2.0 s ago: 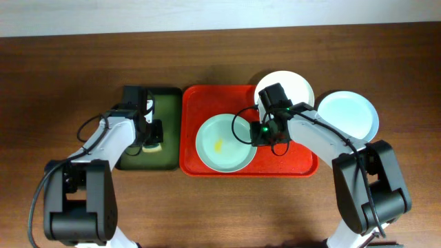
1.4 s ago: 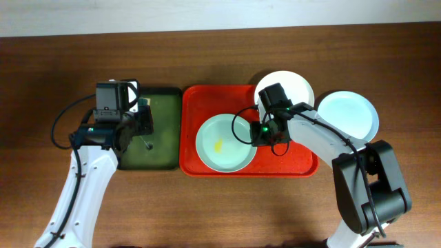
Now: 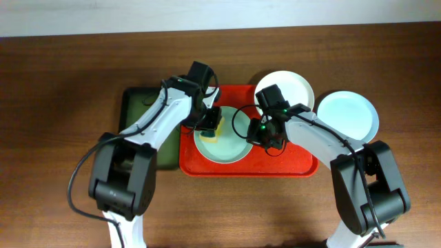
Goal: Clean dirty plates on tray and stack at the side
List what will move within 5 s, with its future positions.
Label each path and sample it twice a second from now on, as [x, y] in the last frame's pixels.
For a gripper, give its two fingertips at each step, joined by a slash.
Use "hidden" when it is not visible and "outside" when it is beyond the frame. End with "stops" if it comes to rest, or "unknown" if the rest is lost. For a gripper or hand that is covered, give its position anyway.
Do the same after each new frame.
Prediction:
green and yellow sponge: [212, 129] [208, 131] [205, 134] [210, 137] [217, 140] [223, 143] [214, 136] [220, 142] [170, 128] [155, 146] [155, 143]
robot's left gripper: [214, 126]/[214, 126] [207, 126]/[207, 126] [207, 130]/[207, 130] [209, 127]/[209, 127] [210, 126]/[210, 126] [214, 136]/[214, 136] [219, 130]/[219, 130] [226, 143]/[226, 143] [170, 116]/[170, 116] [147, 138]/[160, 138] [92, 111]/[126, 95]

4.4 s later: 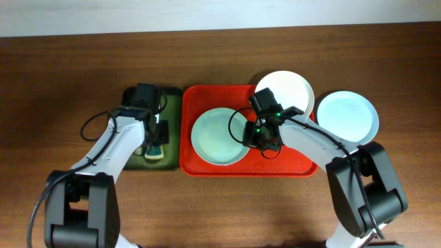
pale green plate: [220, 136] [220, 136] [234, 138] [189, 117] [161, 88] [155, 57] [153, 50] [163, 84] [214, 109] [243, 116] [243, 117]
white plate: [284, 99] [284, 99] [284, 99] [284, 99] [284, 99] [284, 99] [284, 99] [284, 99] [288, 105] [291, 110] [291, 110]
robot's left gripper: [152, 138]/[156, 138] [92, 111]/[126, 95] stops
robot's right gripper: [251, 143]/[251, 143] [249, 143]/[254, 145] [264, 145]/[264, 145] [220, 101]/[220, 101] [195, 86]/[195, 85] [185, 45]/[185, 44] [175, 53]/[175, 53] [193, 91]/[193, 91] [276, 76]/[277, 76] [326, 106]/[343, 120] [262, 121]/[286, 123]

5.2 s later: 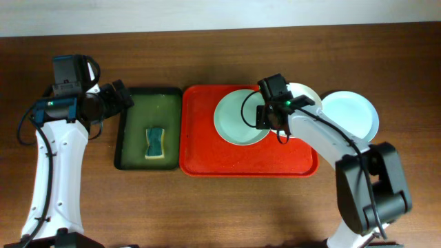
pale green plate: [243, 117] [280, 83] [323, 100] [349, 118] stops
white plate: [291, 110] [291, 110] [291, 110] [291, 110] [291, 110] [278, 116] [246, 130] [229, 138] stops
robot's left gripper: [93, 112]/[126, 95] [93, 112]/[126, 95] [93, 112]/[126, 95] [93, 112]/[126, 95] [93, 112]/[126, 95] [93, 112]/[126, 95] [93, 112]/[126, 95] [93, 112]/[126, 95] [119, 131]/[141, 120] [137, 146]/[146, 144] [148, 139]/[153, 138]
robot's right gripper: [264, 120]/[285, 120] [289, 83]/[289, 83] [394, 126]/[395, 126] [350, 115]/[369, 127] [320, 119]/[336, 123] [321, 119]/[321, 120] [261, 142]/[261, 142] [260, 132]/[261, 132] [258, 133]/[268, 133] [262, 137]/[262, 137] [262, 137]/[262, 137]

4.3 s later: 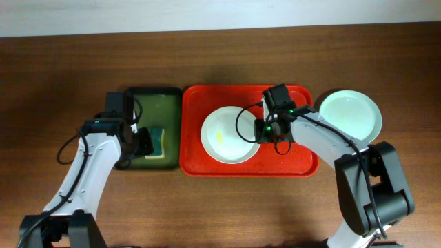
green and yellow sponge: [155, 143] [155, 143] [155, 143] [155, 144] [154, 142] [151, 128] [151, 120] [170, 125] [189, 128] [206, 139] [222, 144]
white plate: [231, 135] [231, 136] [231, 136] [232, 136] [232, 136] [232, 136] [232, 136] [227, 140] stops
robot's left gripper: [131, 154]/[149, 149] [144, 146]/[153, 144] [146, 140]/[159, 138] [150, 146]/[158, 145] [153, 129]/[153, 129] [149, 119]/[149, 119] [149, 119]/[149, 119] [174, 122]/[174, 122] [179, 116]/[179, 116] [210, 139]/[210, 139] [225, 143]/[225, 143]
robot's right gripper: [261, 135]/[263, 135] [262, 137]/[262, 137] [262, 137]/[262, 137] [262, 137]/[262, 137] [261, 138]/[264, 138] [262, 137]/[262, 137] [262, 137]/[262, 137] [259, 143]/[259, 143] [253, 142]/[253, 142] stops

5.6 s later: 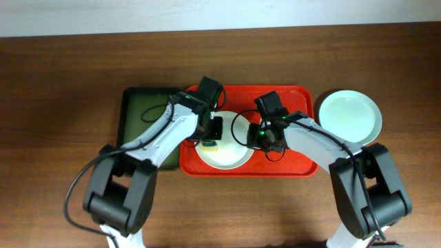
green and yellow sponge: [210, 138] [211, 140] [209, 140] [217, 141] [194, 124] [150, 142] stops
white plate: [225, 140] [225, 140] [225, 140] [225, 140] [225, 140] [225, 140] [225, 140] [224, 140] [221, 128] [163, 93] [145, 77]
robot's left gripper: [212, 135]/[212, 135] [222, 141]/[222, 141] [216, 135]/[216, 135] [220, 139]/[220, 139] [196, 122]/[196, 122] [146, 140]/[147, 140] [126, 130]/[145, 123] [74, 127]/[103, 107] stops
robot's right gripper: [254, 144]/[254, 144] [254, 145]/[255, 145] [254, 144]/[254, 145] [254, 145]/[255, 145] [254, 145]/[255, 145] [254, 145]/[255, 145] [254, 145]/[255, 145] [253, 146]/[253, 146] [261, 131]/[261, 131] [198, 108]/[198, 108] [172, 62]/[172, 62]

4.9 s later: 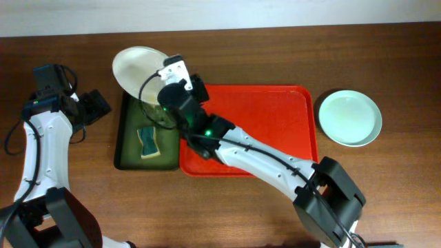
white plate: [143, 76] [150, 82] [157, 88] [227, 100] [296, 113] [351, 122] [352, 120] stops
robot's right gripper: [181, 72]/[181, 72] [155, 54]/[156, 54] [183, 83]/[183, 83] [241, 75]/[241, 75] [367, 120]/[367, 120] [369, 135]/[388, 151] [336, 125]/[360, 140] [277, 140]/[307, 142] [277, 139]/[307, 132] [277, 139]/[307, 132] [277, 135]/[307, 128]

